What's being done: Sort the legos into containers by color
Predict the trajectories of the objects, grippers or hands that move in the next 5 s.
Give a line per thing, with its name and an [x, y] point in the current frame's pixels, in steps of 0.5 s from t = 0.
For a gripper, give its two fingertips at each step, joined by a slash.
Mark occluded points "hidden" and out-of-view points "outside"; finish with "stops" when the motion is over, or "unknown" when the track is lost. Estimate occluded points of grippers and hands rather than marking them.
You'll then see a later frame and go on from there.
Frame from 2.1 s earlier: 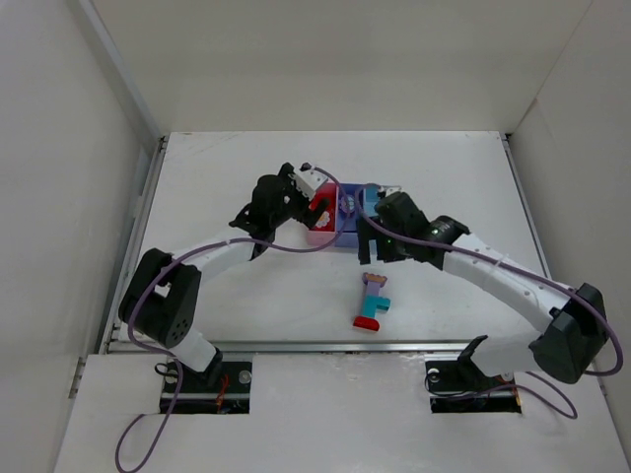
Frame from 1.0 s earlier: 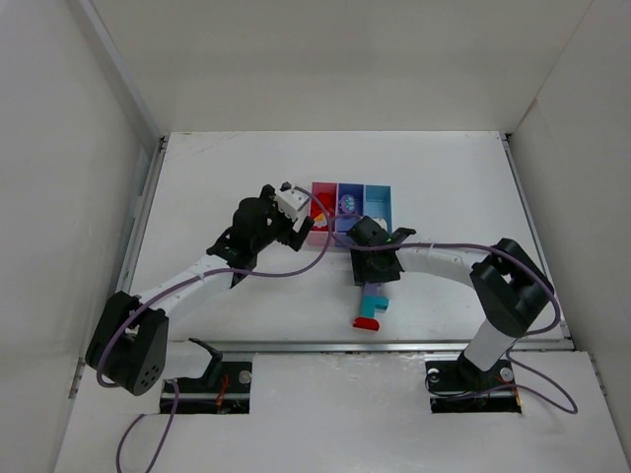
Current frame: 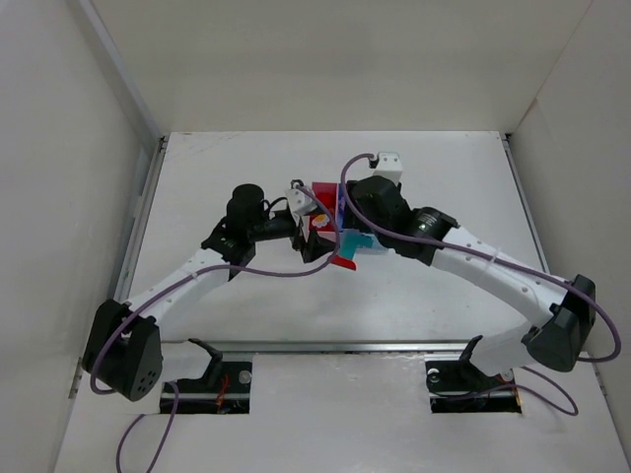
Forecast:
red rounded brick: [342, 262] [331, 256] [321, 249] [317, 243] [304, 248] [300, 248] stops
lavender square brick: hidden hidden hidden hidden [322, 215] [319, 215] [319, 215] hidden hidden hidden [344, 226]
long rounded teal brick: [358, 239] [350, 235] [343, 230] [338, 226] [320, 229] stops
teal square brick: [349, 245] [340, 241] [332, 236] [327, 231] [314, 236] stops
teal square brick: [346, 253] [337, 247] [328, 241] [323, 236] [310, 242] [307, 241] stops
robot's left gripper: [328, 210]/[340, 245] [329, 205]/[345, 232] [336, 205]/[345, 221] [333, 208]/[339, 216] [318, 217]/[325, 225] [314, 217]/[321, 225] stops
robot's right gripper: [347, 208]/[372, 209] [339, 202]/[365, 204] [330, 196]/[355, 198] [331, 190]/[355, 192] [336, 191]/[357, 195] [332, 203]/[361, 208] [324, 189]/[350, 186] [305, 218]/[323, 215] [311, 217]/[318, 215] [353, 188]/[362, 190] [344, 207]/[369, 211]

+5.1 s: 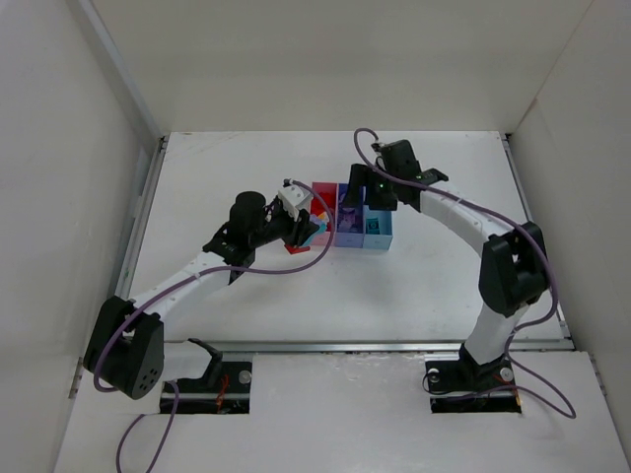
red rounded brick: [297, 247] [304, 250] [312, 253] [314, 252] [316, 249] [317, 245] [317, 242] hidden hidden [313, 247] [311, 250]
lavender square brick: [314, 220] hidden hidden [323, 226] [325, 224] [327, 221] [328, 220] [326, 221] [325, 221] [325, 221] [335, 212]
long rounded teal brick: [315, 227] hidden hidden [322, 232] [322, 229] [322, 225] [321, 225] [321, 228] [320, 228] [320, 228] [330, 219]
teal square brick: [310, 235] [314, 239] [319, 244] [319, 240] [319, 235] [319, 231] [319, 230] [317, 233] stops
teal square brick: [305, 240] [310, 244] [316, 248] hidden hidden hidden hidden hidden hidden [314, 239] [314, 242]
robot's left gripper: [311, 217]/[318, 225] [316, 218]/[322, 227] [330, 226]/[332, 236] [329, 226]/[331, 237] [328, 217]/[332, 253] [323, 226]/[325, 236] [321, 224]/[324, 235] [320, 228]/[323, 239] stops
robot's right gripper: [342, 205]/[368, 208] [339, 235]/[353, 211] [325, 247]/[331, 223] [325, 245]/[327, 232] [328, 238]/[330, 225] [328, 236]/[331, 223] [325, 244]/[330, 217] [325, 237]/[328, 217] [321, 238]/[325, 213] [320, 231]/[323, 215] [325, 227]/[328, 215]

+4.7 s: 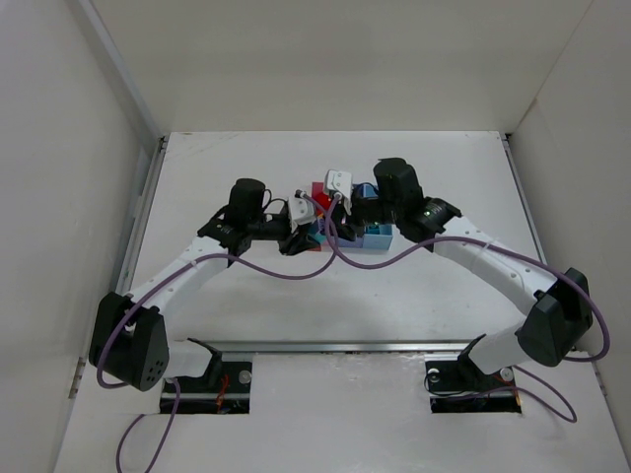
red rounded brick: [313, 247] [309, 252] [301, 263] [290, 275] stops
lavender square brick: [325, 221] [342, 206] [344, 203] [342, 205] [339, 210] hidden hidden hidden [349, 187] hidden hidden
long rounded teal brick: [320, 229] [337, 211] [339, 208] [337, 210] [331, 220] [319, 241] [317, 241] hidden [314, 236] [309, 221] [310, 218]
teal square brick: [317, 235] [316, 238] [308, 251] hidden [286, 267] stops
teal square brick: [314, 239] [313, 244] [306, 256] hidden [287, 272] stops
robot's left gripper: [318, 233]/[321, 244] [316, 238]/[318, 249] [308, 244]/[311, 254] [293, 253]/[297, 278] [309, 212]/[318, 246] [322, 231]/[324, 247] [320, 228]/[323, 253] [322, 232]/[324, 244] [313, 232]/[316, 243] [302, 216]/[308, 225] [302, 213]/[308, 222]
robot's right gripper: [320, 230]/[322, 218] [339, 207]/[344, 196] [338, 205]/[343, 195] [334, 208]/[339, 198] [325, 222]/[328, 211] [315, 240]/[317, 228] [314, 241]/[316, 229] [319, 234]/[321, 223] [345, 191]/[351, 182] [353, 193]/[362, 190] [345, 196]/[368, 189]

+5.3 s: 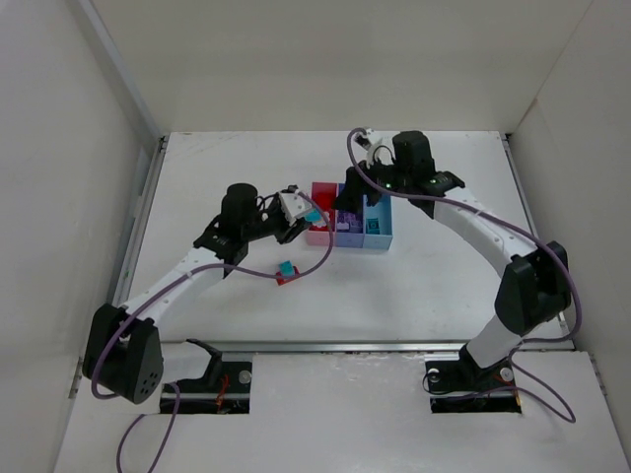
red rounded brick: [288, 277] [288, 277] [288, 277] [288, 277] [288, 277] [288, 277] hidden [302, 247] [311, 246] [319, 245] [320, 242]
long rounded teal brick: [311, 217] [313, 217] [315, 218] [340, 209] [391, 193] [380, 212] [376, 210] hidden hidden hidden hidden
teal square brick: [286, 267] [286, 267] [286, 267] [286, 267] [286, 267] hidden hidden hidden hidden [309, 233] [302, 221]
teal square brick: [287, 272] [287, 272] [287, 272] [287, 272] hidden hidden hidden hidden hidden [314, 237] [309, 225]
robot's left gripper: [306, 211]/[312, 222] [317, 210]/[320, 223] [320, 210]/[323, 223] [301, 200]/[316, 237] [291, 241]/[293, 277] [291, 253]/[288, 286] [290, 268]/[289, 279] [296, 245]/[296, 257] [312, 232]/[313, 244] [316, 233]/[316, 245] [309, 215]/[311, 226]
robot's right gripper: [332, 205]/[346, 192] [324, 215]/[325, 203] [321, 218]/[320, 215] [345, 207]/[350, 204] [391, 197]/[399, 198] [382, 195]/[397, 197] [380, 196]/[398, 197] [359, 204]/[376, 194] [328, 242]/[332, 218] [321, 250]/[322, 236] [322, 247]/[324, 237]

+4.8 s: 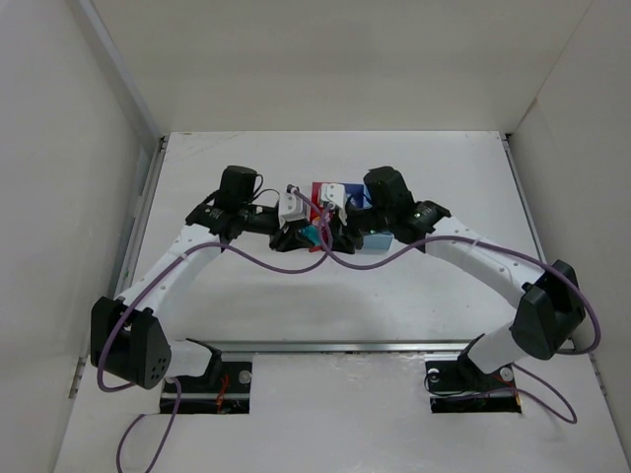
red rounded brick: [318, 245] [322, 238] hidden [323, 204] [323, 204] hidden hidden hidden hidden [323, 204] [323, 204]
teal square brick: [308, 232] [294, 206] [289, 196] [289, 199] [294, 212] [297, 228] [297, 228] [298, 227] [298, 223] [300, 213] [300, 205]
teal square brick: [314, 236] [302, 209] [297, 200] [297, 202] [302, 214] [305, 231] [305, 231] [305, 230] [317, 227] [359, 217] [373, 219]
robot's left gripper: [315, 231]/[315, 243] [301, 195]/[305, 206] [292, 196]/[298, 206] [290, 195]/[296, 205] [303, 213]/[306, 224] [308, 227]/[308, 239] [308, 220]/[308, 247] [306, 224]/[306, 237] [306, 222]/[307, 235] [303, 209]/[305, 221] [303, 202]/[306, 213]
robot's right gripper: [321, 247]/[322, 236] [326, 254]/[330, 245] [328, 207]/[337, 201] [321, 203]/[343, 190] [317, 233]/[323, 204] [305, 243]/[307, 220] [307, 239]/[307, 227] [307, 238]/[308, 226] [313, 238]/[314, 226] [360, 227]/[367, 218] [369, 212]/[388, 203]

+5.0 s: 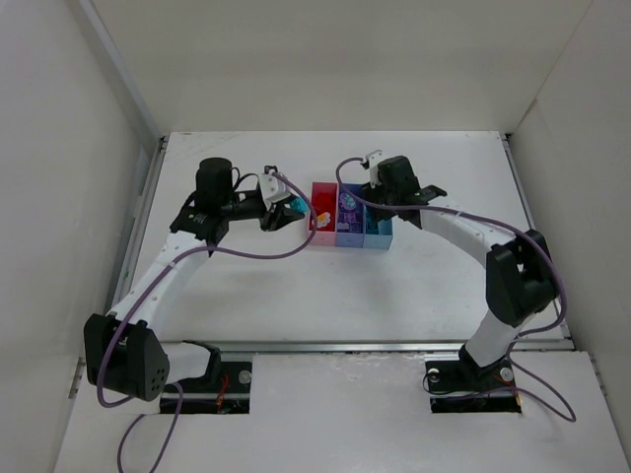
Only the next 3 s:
teal square brick: [298, 205] [323, 208] [375, 212] [380, 205] [382, 200] stops
robot's left gripper: [302, 202]/[305, 214] [318, 204]/[322, 215] [362, 214]/[368, 222] [369, 196]/[386, 215] [349, 182]/[376, 204] [185, 164]/[222, 160] [184, 201]/[219, 193]
robot's right gripper: [370, 212]/[384, 205] [377, 190]/[408, 181] [409, 184]/[443, 183] [417, 188]/[453, 187] [432, 181]/[470, 183] [466, 178]/[502, 195] [471, 176]/[504, 196]

